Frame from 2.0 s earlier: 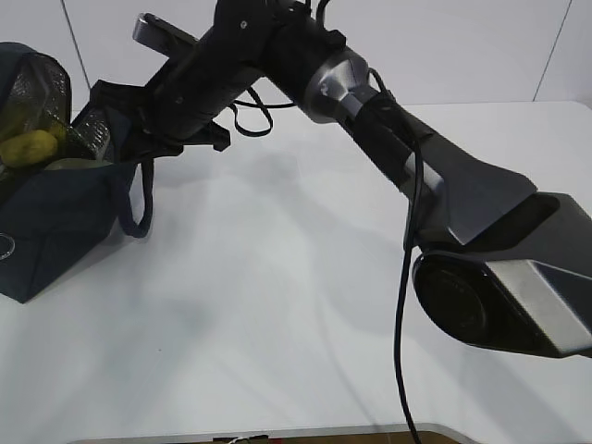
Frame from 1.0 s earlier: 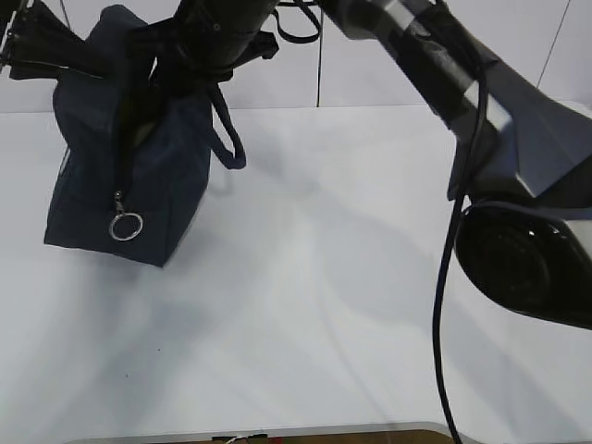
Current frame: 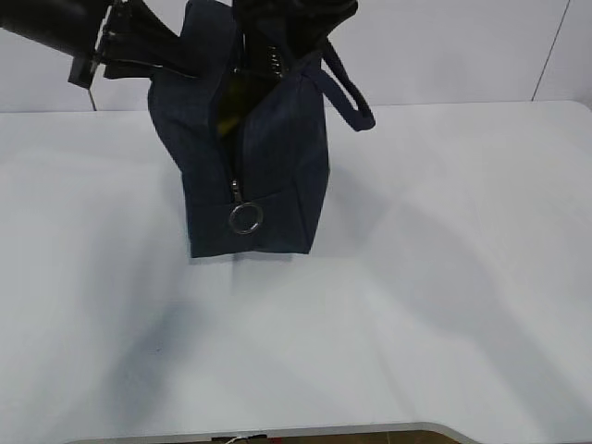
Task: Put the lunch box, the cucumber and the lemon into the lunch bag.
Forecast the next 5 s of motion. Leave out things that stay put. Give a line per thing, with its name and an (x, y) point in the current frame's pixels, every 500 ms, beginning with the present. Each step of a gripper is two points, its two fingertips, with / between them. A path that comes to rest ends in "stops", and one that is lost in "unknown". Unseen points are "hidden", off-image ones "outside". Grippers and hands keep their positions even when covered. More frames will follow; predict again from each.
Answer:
navy lunch bag: (252, 137) (279, 168) (278, 185) (276, 192) (273, 205) stops
yellow lemon: (229, 120) hidden hidden hidden (269, 167) stops
pale green lunch box: hidden (288, 154) (287, 171) (284, 179) (275, 207) stops
robot's left gripper: (214, 71)/(214, 70) (273, 116)/(274, 115) (269, 130)/(269, 130) (260, 143)/(261, 142) (253, 153)/(263, 145) (222, 144)/(238, 127) (193, 116)/(210, 101) (95, 108)/(116, 104) (36, 76)/(69, 70) outside/(22, 67) outside
robot's right gripper: (292, 50)/(293, 50) (317, 82)/(318, 81) (320, 98)/(321, 97) (319, 99)/(321, 98) (300, 105)/(325, 88) (309, 43)/(340, 26) outside outside (301, 22)/(338, 13) (289, 22)/(327, 16) (291, 11)/(330, 5)

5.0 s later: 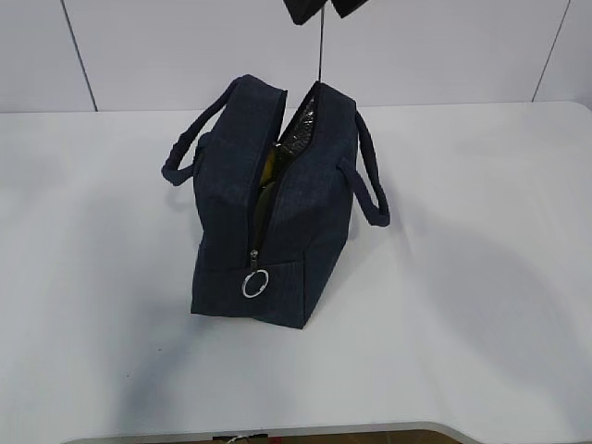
robot's right gripper: (291, 11)/(330, 5) outside (351, 19)/(391, 12) (437, 139)/(473, 122) (426, 184)/(458, 163) (402, 156)/(435, 134) (364, 187)/(395, 166) (340, 233)/(367, 207) (280, 325)/(301, 293) (270, 295)/(293, 277) (262, 302)/(285, 286)

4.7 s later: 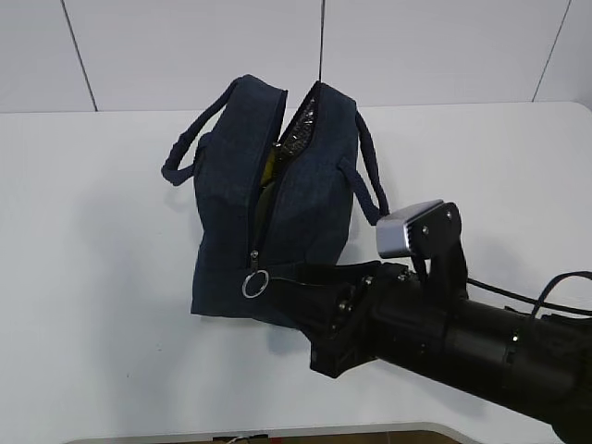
robot's left gripper: outside outside outside outside outside outside outside outside outside outside (51, 268)/(73, 278)
robot's right gripper: (271, 298)/(294, 282) (255, 299)/(279, 282) (242, 314)/(272, 292) (227, 300)/(258, 277) (219, 302)/(249, 280) (226, 295)/(250, 279) (232, 298)/(251, 285) (242, 288)/(250, 284) (242, 290)/(243, 290) (245, 274)/(246, 274) (251, 243)/(251, 243)

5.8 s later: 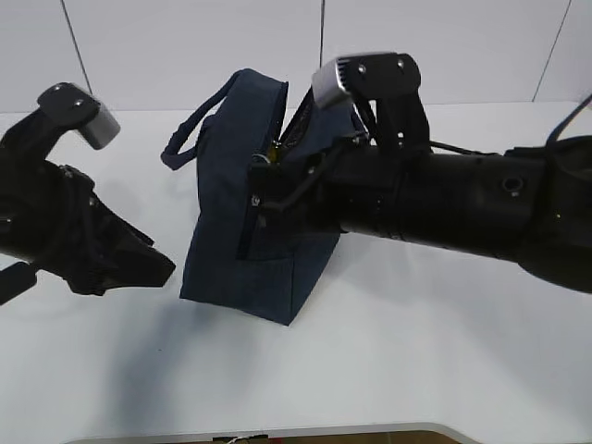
navy lunch bag: (268, 199) (268, 196) (268, 194) (268, 191) (265, 191) (254, 200) (244, 204) (244, 206) (242, 206) (238, 210) (204, 234)
robot's left gripper: (165, 249)/(185, 270) (205, 241)/(225, 260) (219, 251)/(220, 252) (227, 262)/(227, 262) (226, 272)/(227, 272) (206, 276)/(206, 276) (189, 264)/(199, 273) (193, 183)/(223, 193) (214, 140)/(245, 144) (231, 162)/(233, 163) (203, 202)/(204, 203)
robot's right gripper: (250, 183)/(250, 183) (245, 150)/(245, 150) (249, 131)/(250, 131) (262, 79)/(263, 79) (249, 62)/(249, 61) (273, 66)/(273, 66) (268, 69)/(268, 69) (260, 77)/(261, 77) (253, 76)/(254, 76) (250, 74)/(250, 75) (248, 75)/(248, 75)

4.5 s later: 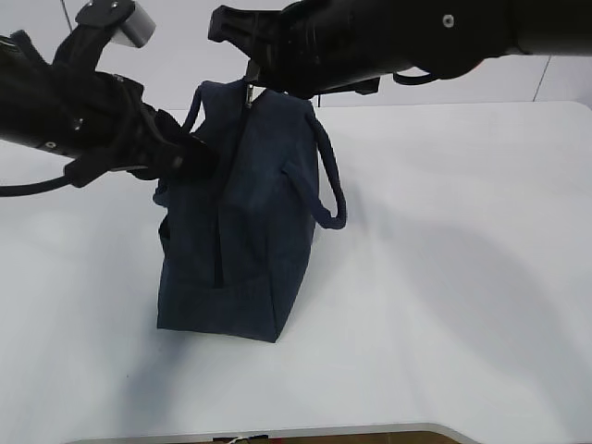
navy lunch bag: (238, 210) (203, 235) (178, 249) (161, 255) (162, 253) (164, 250) (167, 249) (169, 244) (167, 238) (169, 232) (171, 231)
robot's left gripper: (230, 164)/(232, 165) (200, 203)/(201, 205) (138, 217)/(139, 218) (120, 209)/(124, 211) (108, 143)/(133, 147) (150, 123)/(174, 119) (173, 152)/(194, 144) (191, 150)/(192, 150) (175, 143)/(175, 143) stops
robot's right gripper: (250, 75)/(250, 75) (248, 75)/(248, 75) (250, 87)/(251, 87) (243, 92)/(243, 92) (245, 90)/(245, 90) (245, 90)/(245, 90) (243, 87)/(244, 87) (243, 87)/(244, 87) (238, 102)/(239, 103) (236, 84)/(236, 84) (233, 89)/(234, 89)

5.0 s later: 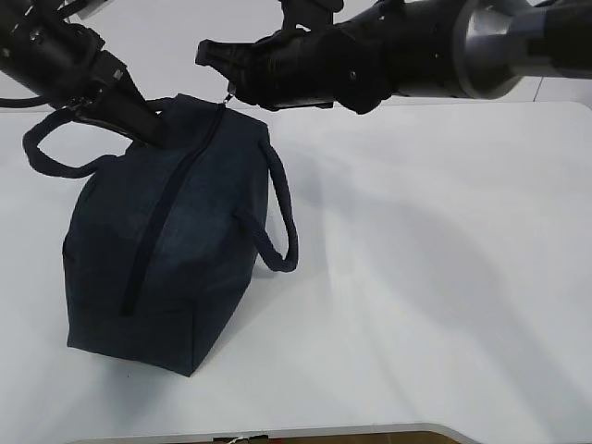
navy lunch bag: (171, 231) (171, 231) (177, 229) (183, 228) (183, 228) (181, 230) (179, 233) (178, 236) (178, 237) (176, 237) (171, 232)
robot's left gripper: (178, 141)/(178, 141) (179, 142)/(180, 142) (179, 140)/(179, 140) (196, 140)/(197, 139) (193, 135)/(193, 135) (190, 138)/(190, 138) (187, 138)/(187, 138) (185, 140)/(185, 140) (185, 141)/(185, 141) (184, 143)/(185, 143) (163, 151)/(176, 152)
robot's right gripper: (232, 87)/(233, 87) (234, 91)/(235, 91) (236, 88)/(236, 88) (259, 86)/(259, 86) (268, 92)/(268, 92) (264, 104)/(264, 104) (259, 109)/(260, 109) (271, 125)/(271, 125) (271, 128)/(271, 128) (273, 119)/(278, 119) (269, 89)/(308, 85)

